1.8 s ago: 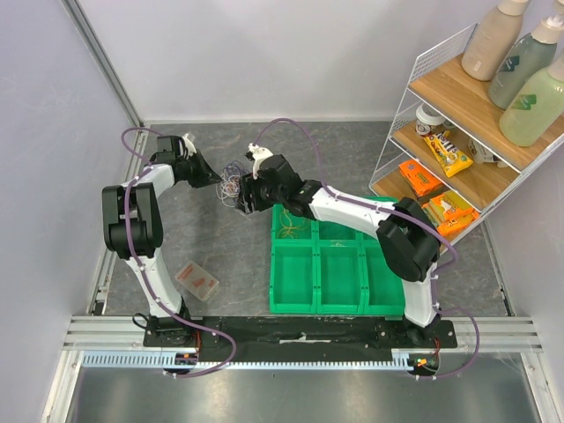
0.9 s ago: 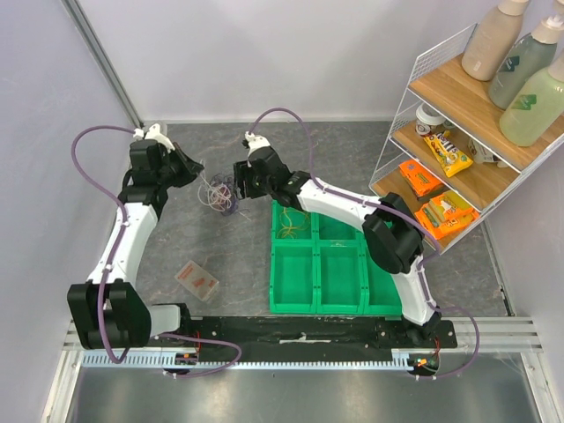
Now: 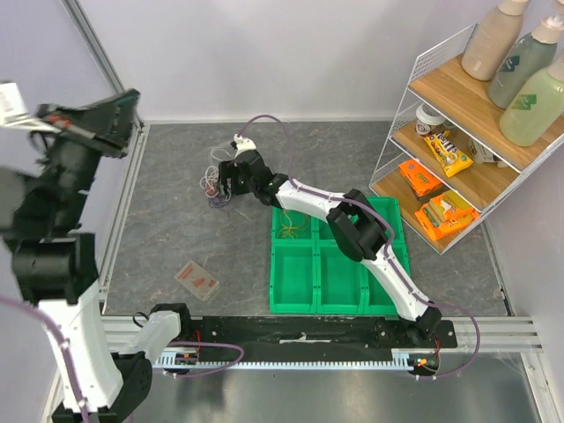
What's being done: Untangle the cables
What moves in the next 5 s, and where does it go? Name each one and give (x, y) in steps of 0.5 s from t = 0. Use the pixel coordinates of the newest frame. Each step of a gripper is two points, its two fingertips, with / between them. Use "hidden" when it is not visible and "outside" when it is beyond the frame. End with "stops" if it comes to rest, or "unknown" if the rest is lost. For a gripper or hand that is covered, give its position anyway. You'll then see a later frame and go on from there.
white cable: (212, 178) (218, 182) (219, 182) (219, 184) (219, 183) (219, 177) (194, 192) (134, 222) (156, 181) (203, 169) (237, 203)
white cable: (214, 186) (223, 184) (226, 182) (227, 186) (227, 187) (227, 183) (223, 191) (227, 193) stops
purple cable: (220, 193) (223, 194) (225, 191) (226, 191) (229, 192) (238, 193) (235, 201) (228, 199) stops
purple cable: (219, 195) (220, 196) (221, 194) (221, 194) (226, 194) (237, 195) (233, 204) (222, 201) (217, 200) stops
orange cable: (212, 188) (222, 187) (226, 188) (223, 187) (223, 185) (226, 184) (225, 191) (227, 188) stops
robot's left gripper: (137, 86)/(137, 86) (166, 109)/(175, 106) (221, 172)/(229, 167) (238, 173)/(246, 169) (243, 175)/(243, 175) (227, 141)/(227, 141) (232, 128)/(232, 128) (139, 47)/(139, 47) (161, 62)/(161, 62) (214, 117)/(214, 117) (247, 152)/(247, 152)
robot's right gripper: (218, 186)/(238, 182) (236, 189)/(256, 184) (247, 178)/(259, 176) (260, 189)/(272, 187) (260, 184)/(271, 182) (240, 187)/(256, 186) (212, 187)/(217, 187) (231, 179)/(237, 180) (233, 176)/(256, 172) (254, 176)/(277, 164) (276, 198)/(289, 170)

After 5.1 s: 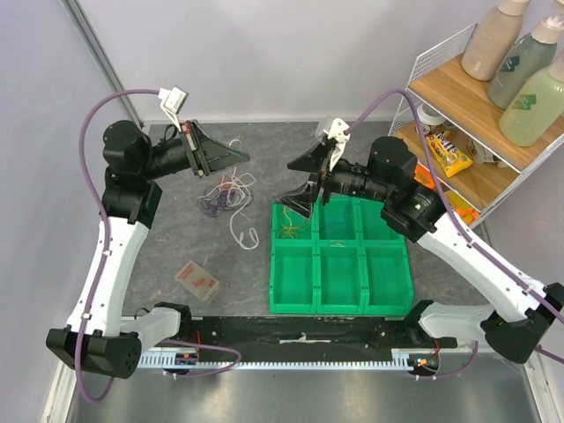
white cable: (241, 207) (251, 204) (245, 211) (250, 206) (251, 213) (283, 208) (334, 199) (361, 204) (362, 214) (376, 224) (377, 227)
robot's left gripper: (248, 155)/(248, 155) (253, 166)/(253, 166) (254, 170)/(254, 170) (255, 171)/(255, 171) (257, 169)/(257, 169) (263, 169)/(259, 168) (246, 175)/(258, 176) (244, 193)/(259, 194) (244, 196)/(258, 198) (244, 203)/(258, 205) (230, 204)/(250, 200)
robot's right gripper: (274, 197)/(286, 167) (252, 197)/(260, 169) (243, 196)/(249, 171) (237, 193)/(243, 171) (239, 176)/(239, 176) (275, 176)/(275, 176) (346, 166)/(346, 166) (390, 164)/(390, 164) (386, 188)/(386, 188) (397, 219)/(397, 219) (377, 229)/(388, 228)

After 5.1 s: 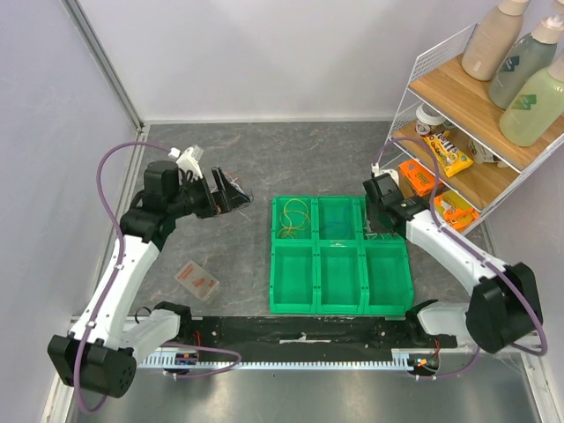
white cable: (229, 194) (229, 194) (229, 194) (229, 194) (223, 193) (228, 195) (225, 186) (222, 171) (230, 156) (253, 161) (248, 174)
purple cable: (225, 198) (225, 198) (225, 198) (225, 198) (218, 198) (215, 191) (201, 165) (175, 125) (171, 117) (186, 133) (208, 203)
purple cable: (217, 200) (217, 200) (217, 200) (217, 200) (217, 198) (217, 190) (217, 181) (216, 168) (224, 155) (252, 164) (250, 179)
orange cable: (227, 186) (227, 186) (227, 186) (227, 186) (225, 185) (223, 189) hidden hidden (226, 156) (247, 162) (246, 167)
robot's left gripper: (227, 204)/(247, 198) (214, 202)/(224, 194) (207, 201)/(214, 193) (212, 198)/(214, 196) (204, 178)/(204, 178) (191, 143)/(191, 143) (99, 25)/(99, 25) outside (81, 36)/(81, 36) (109, 79)/(109, 79) (187, 156)/(187, 156)
robot's right gripper: (375, 227)/(388, 226) (320, 214)/(338, 209) (262, 222)/(277, 214) (261, 223)/(276, 216) (226, 212)/(245, 202) (204, 186)/(217, 184) (211, 177)/(226, 176) (214, 167)/(235, 166) (235, 136)/(259, 139) (248, 158)/(264, 167) (261, 182)/(274, 182)

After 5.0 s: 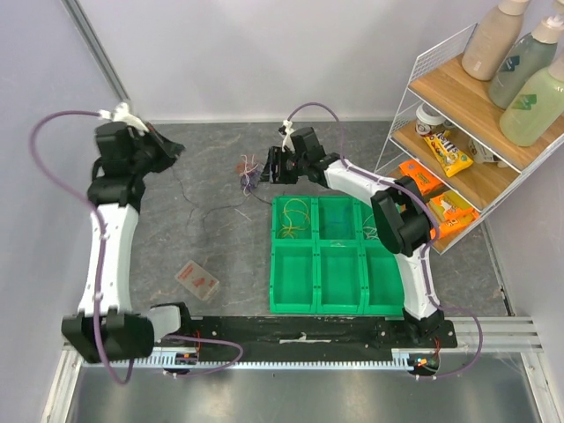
white cable: (248, 174) (248, 174) (248, 174) (247, 175) (242, 180) (227, 162) (194, 125) (166, 97) (172, 123) (178, 149) (202, 152)
purple cable: (209, 202) (199, 214) (200, 219) (201, 218) (204, 218) (212, 199) (214, 171) (217, 148) (219, 158) (221, 169) (234, 177)
purple cable: (250, 179) (250, 179) (250, 179) (250, 179) (247, 182) (249, 177) (256, 170) (262, 164) (263, 167) stops
orange cable: (246, 167) (246, 167) (246, 167) (245, 169) (239, 186) (241, 196) (251, 185) (260, 177) (263, 179) (266, 181) (269, 181)
robot's left gripper: (181, 145)/(181, 145) (195, 168)/(201, 164) (232, 186)/(240, 181) (243, 191)/(251, 185) (247, 175)/(247, 175) (228, 137)/(228, 137) (184, 94)/(184, 94) (118, 62)/(118, 62) (129, 61)/(129, 61) (170, 92)/(170, 92) (193, 118)/(193, 118)
robot's right gripper: (259, 182)/(271, 183) (247, 197)/(258, 193) (265, 189)/(275, 189) (252, 193)/(260, 192) (249, 196)/(261, 194) (256, 174)/(256, 174) (267, 180)/(267, 180) (273, 172)/(273, 172) (267, 174)/(282, 171) (261, 145)/(284, 133) (220, 155)/(233, 140)

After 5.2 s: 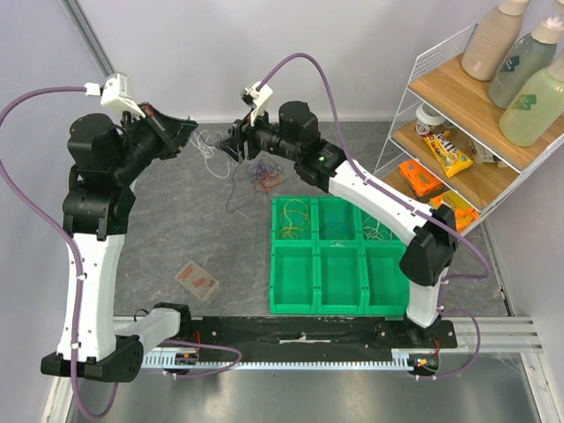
white cable: (210, 152) (205, 169) (224, 191) (226, 189) (229, 187) (218, 184) (211, 183) stops
purple cable: (238, 179) (229, 160) (222, 107) (228, 95) (233, 72) (269, 66) (317, 105) (352, 137) (349, 151) (318, 192) (308, 227)
purple cable: (264, 170) (264, 170) (265, 170) (266, 170) (254, 169) (221, 160) (210, 157) stops
orange cable: (270, 181) (270, 181) (270, 181) (270, 181) (256, 177) (224, 170) (214, 167) stops
robot's left gripper: (195, 122)/(195, 122) (181, 138)/(186, 136) (186, 191)/(201, 177) (224, 158)/(243, 158) (243, 145)/(248, 144) (216, 145)/(218, 144) (210, 154)/(214, 150) (220, 155)/(227, 144) (220, 161)/(228, 156) (220, 168)/(229, 163) (218, 173)/(227, 169)
robot's right gripper: (216, 145)/(228, 133) (218, 123)/(218, 123) (211, 61)/(211, 61) (214, 41)/(214, 41) (223, 13)/(223, 13) outside outside (379, 68)/(379, 68) (368, 91)/(368, 91) (325, 119)/(325, 119) (296, 159)/(296, 159)

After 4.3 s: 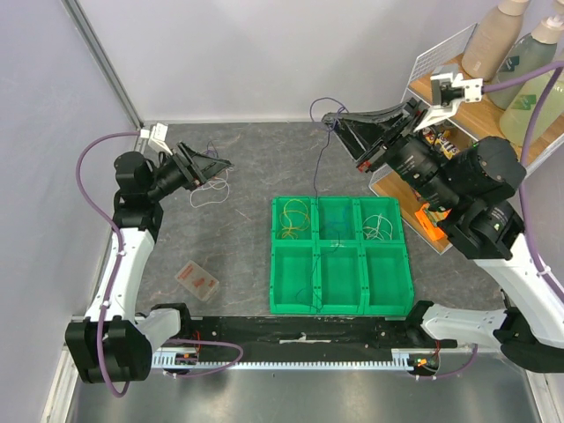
white cable: (211, 183) (211, 183) (211, 183) (211, 183) (211, 183) (211, 183) (211, 183) (211, 186) (215, 197) (218, 169) (217, 152)
purple cable: (322, 181) (311, 216) (300, 251) (293, 277) (293, 284) stops
robot's left gripper: (221, 167)/(229, 162) (219, 172)/(228, 167) (216, 175)/(226, 170) (217, 180)/(227, 176) (206, 187)/(219, 176) (208, 178)/(214, 171) (210, 196)/(224, 191) (212, 203)/(224, 202) (227, 207)/(227, 207) (224, 148)/(224, 148) (221, 112)/(221, 112)
robot's right gripper: (326, 113)/(326, 113) (306, 138)/(306, 138) (291, 218)/(291, 218) (289, 253)/(289, 253) (294, 274)/(296, 273) (287, 266)/(305, 253) (293, 263)/(311, 251) (293, 261)/(311, 249) (286, 262)/(304, 249) (239, 207)/(263, 193) (221, 187)/(242, 173)

